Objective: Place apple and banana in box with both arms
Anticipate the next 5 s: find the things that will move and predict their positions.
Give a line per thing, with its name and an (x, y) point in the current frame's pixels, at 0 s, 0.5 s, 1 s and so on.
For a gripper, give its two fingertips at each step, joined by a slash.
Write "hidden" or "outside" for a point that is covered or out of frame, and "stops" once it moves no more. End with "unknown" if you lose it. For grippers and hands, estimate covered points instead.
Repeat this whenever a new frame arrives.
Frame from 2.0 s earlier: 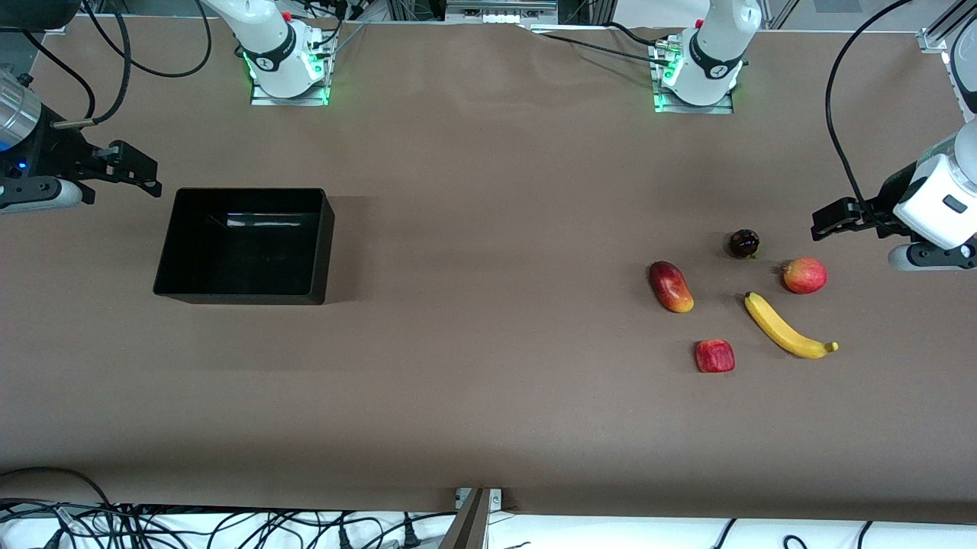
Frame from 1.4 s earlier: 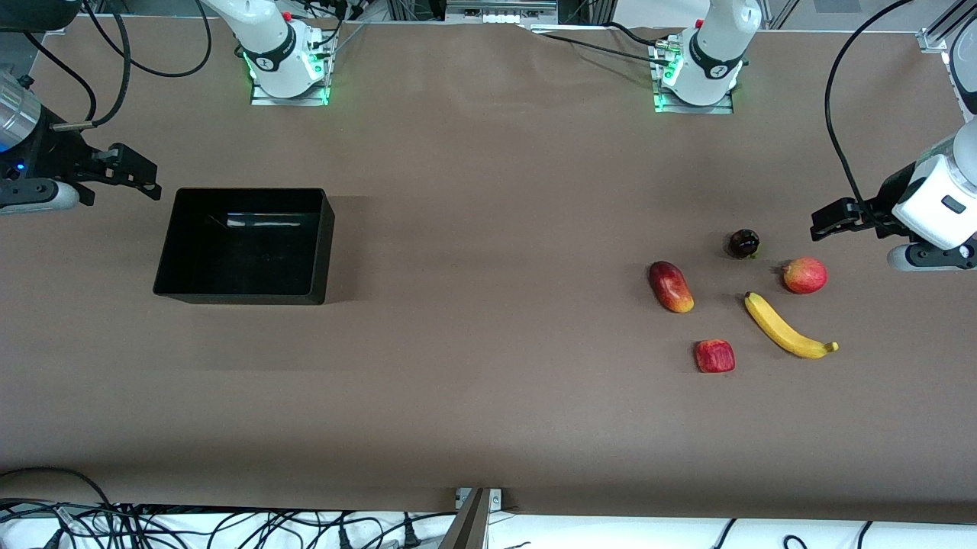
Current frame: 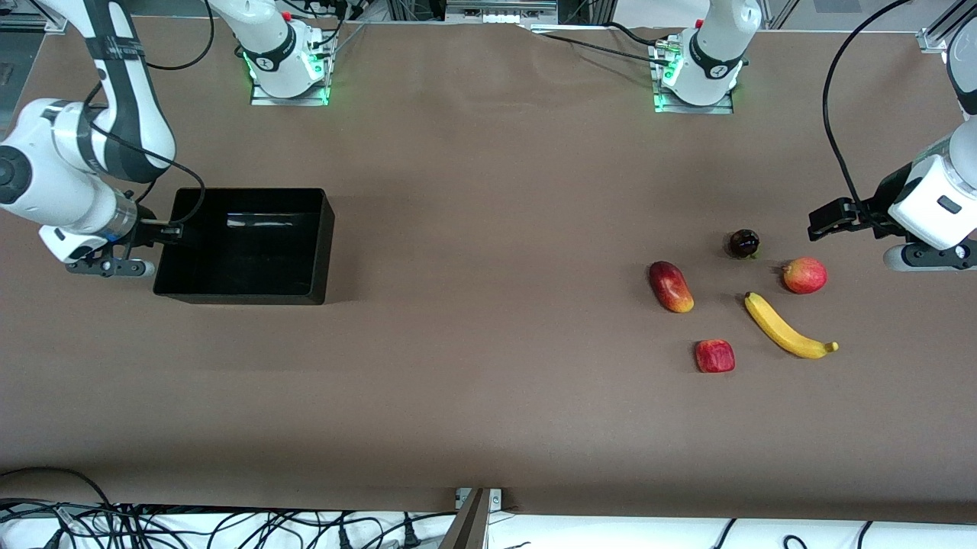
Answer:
black box: (244, 246) (244, 246) (241, 246) (238, 246) (271, 257) (342, 269) (450, 269) (490, 264) (530, 258) (547, 256) (547, 256)
robot's left gripper: (811, 235)/(871, 234) (811, 235)/(871, 234) (811, 235)/(871, 234) (811, 235)/(871, 234) (811, 235)/(871, 234) (811, 235)/(871, 234) (811, 235)/(871, 234) (811, 235)/(870, 234) (804, 232)/(862, 231) (783, 252)/(838, 251) (731, 340)/(776, 338)
robot's right gripper: (152, 245)/(196, 247) (138, 239)/(179, 240) (148, 240)/(183, 241) (167, 241)/(175, 241) (195, 257)/(198, 256) (252, 271)/(254, 270) (383, 260)/(385, 260) (461, 253)/(463, 253) (473, 247)/(477, 247) (450, 257)/(478, 257) (322, 294)/(372, 293)

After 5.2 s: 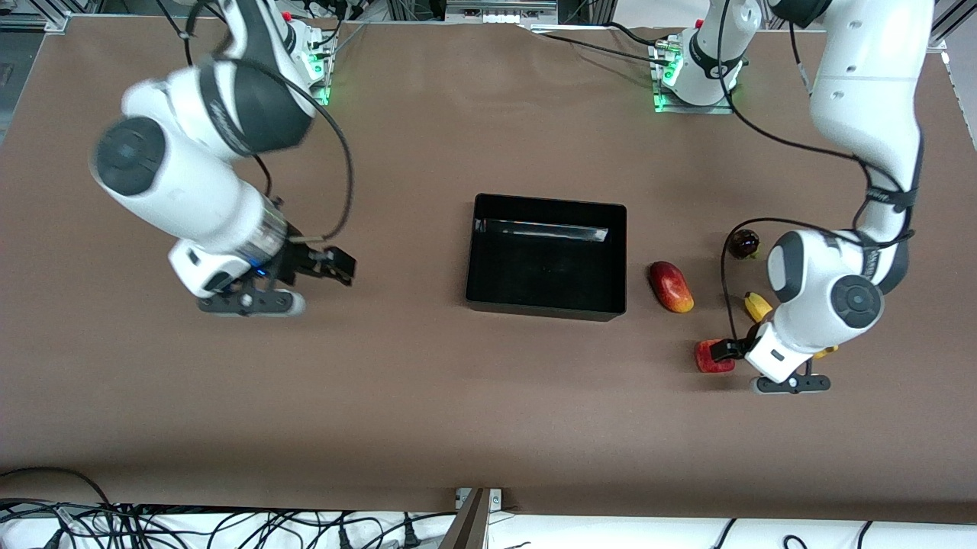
red apple: (714, 355) (707, 351) (706, 344) (702, 339) (701, 339) (692, 332) (620, 292) (608, 272) (598, 255) (598, 246) (597, 237)
robot's left gripper: (716, 357)/(758, 356) (695, 366)/(733, 362) (686, 360)/(722, 355) (679, 351)/(715, 347) (680, 339)/(710, 337) (688, 340)/(719, 340) (582, 287)/(615, 282) (554, 272)/(590, 266) (596, 289)/(640, 278) (740, 320)/(779, 298) (754, 331)/(789, 314)
robot's right gripper: (295, 283)/(348, 283) (180, 213)/(237, 212) (97, 167)/(158, 160) (93, 169)/(157, 162) (97, 180)/(162, 174) (104, 183)/(169, 176) stops

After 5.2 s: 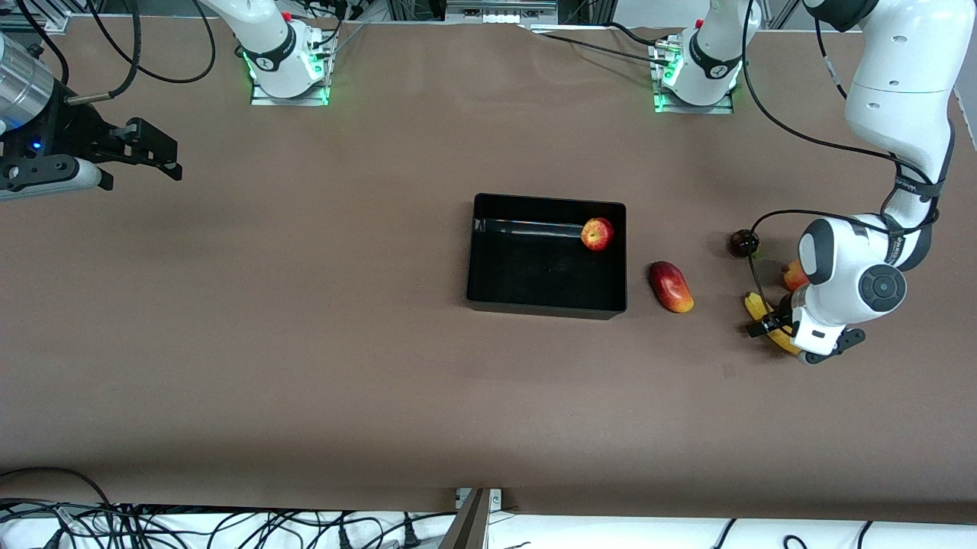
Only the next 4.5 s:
yellow banana: (780, 329) (774, 331) (710, 298) (629, 259) hidden (545, 261) stops
robot's left gripper: (751, 328)/(783, 312) (752, 327)/(768, 320) (713, 301)/(730, 289) (591, 251)/(602, 234) (581, 230)/(588, 213) (583, 249)/(597, 210) (632, 269)/(661, 229) (700, 287)/(746, 260) (787, 270)/(844, 263) (808, 247)/(867, 245)

